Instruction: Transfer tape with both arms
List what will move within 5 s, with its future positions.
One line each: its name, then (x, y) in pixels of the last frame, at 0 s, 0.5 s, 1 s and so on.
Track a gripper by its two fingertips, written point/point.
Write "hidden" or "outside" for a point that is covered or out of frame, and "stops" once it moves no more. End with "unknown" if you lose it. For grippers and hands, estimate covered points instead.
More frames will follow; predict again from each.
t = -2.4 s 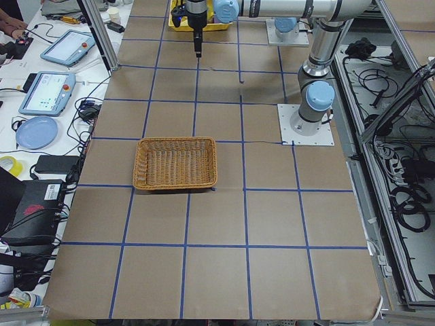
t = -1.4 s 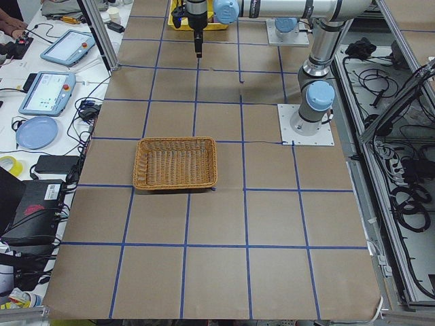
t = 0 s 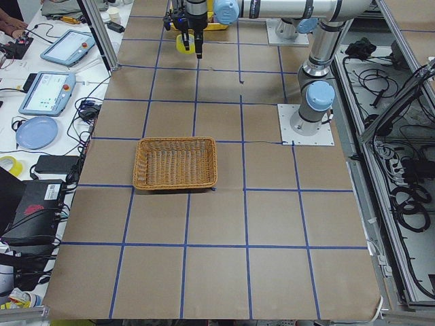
yellow tape roll: (186, 44) (189, 53) (191, 61) (192, 66) (192, 66) (192, 66) (192, 66) (192, 66) (192, 66) (191, 68) (186, 77)
right gripper: (199, 58)/(199, 55) (199, 59)/(199, 55) (199, 59)/(199, 56) (199, 59)/(199, 56) (197, 60)/(197, 57) (193, 63)/(193, 60) (189, 66)/(189, 63) (189, 69)/(189, 66) (190, 71)/(190, 68) (189, 75)/(189, 73) (183, 85)/(183, 82)

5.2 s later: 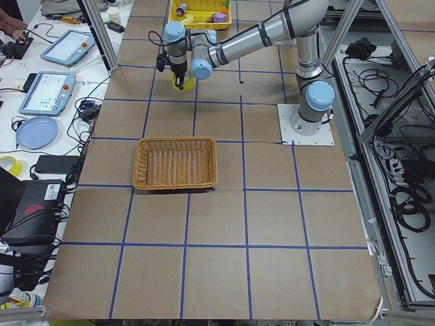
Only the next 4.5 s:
yellow tape roll: (184, 81) (186, 106) (188, 131) (190, 157) (189, 164) (188, 167) stops
right gripper: (180, 89)/(181, 86) (181, 115)/(182, 112) (183, 142)/(183, 139) (184, 168)/(185, 165) (178, 170)/(179, 166) (173, 160)/(175, 155) (181, 113)/(182, 109) (188, 85)/(189, 81) (194, 75)/(194, 72) (200, 66)/(200, 62)

